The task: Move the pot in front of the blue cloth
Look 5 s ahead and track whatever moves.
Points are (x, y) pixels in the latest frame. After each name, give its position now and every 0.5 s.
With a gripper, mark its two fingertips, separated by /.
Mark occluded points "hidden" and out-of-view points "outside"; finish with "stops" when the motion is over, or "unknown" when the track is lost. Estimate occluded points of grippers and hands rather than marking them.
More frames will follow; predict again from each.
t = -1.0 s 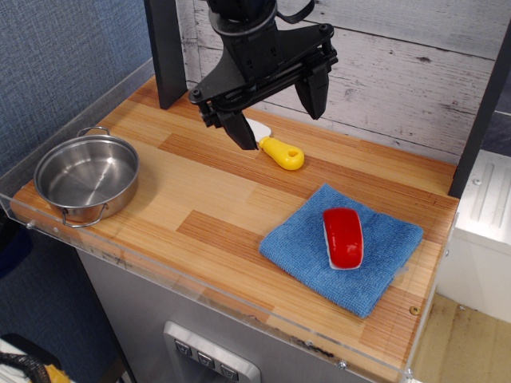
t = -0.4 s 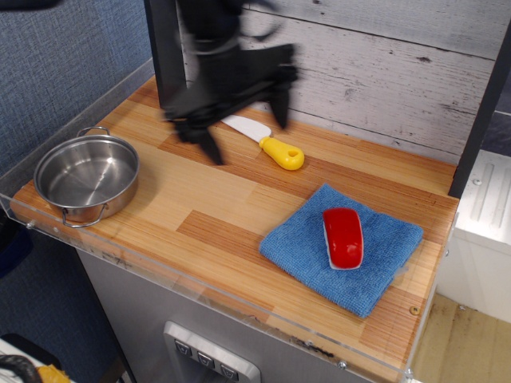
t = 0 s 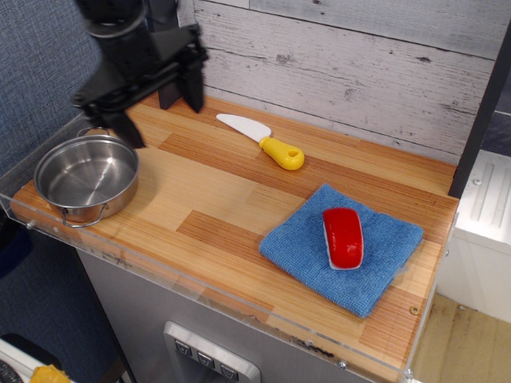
silver metal pot: (87, 177) (87, 177) (87, 177) (87, 177) (87, 177) (85, 177) (84, 164) (98, 158) (125, 138) (214, 110) (303, 82)
black robot gripper: (140, 147)/(197, 112) (59, 145)/(119, 112) (14, 147)/(76, 120) (13, 166)/(75, 146) (17, 185)/(73, 169) (25, 193)/(65, 181) (34, 196)/(53, 184) (49, 186)/(63, 176) (74, 164)/(86, 154) (161, 135)/(173, 125) (248, 107)/(260, 97)

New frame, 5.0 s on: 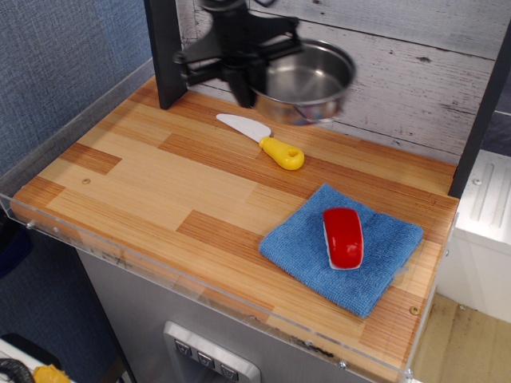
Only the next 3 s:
silver metal pot: (303, 82) (344, 117) (370, 146) (375, 165) (372, 168) stops
black robot gripper: (248, 107)/(260, 97) (287, 137)/(301, 128) (313, 160)/(328, 152) (319, 180)/(335, 172) (308, 184)/(336, 177) (292, 172)/(344, 163) (291, 140)/(354, 127)

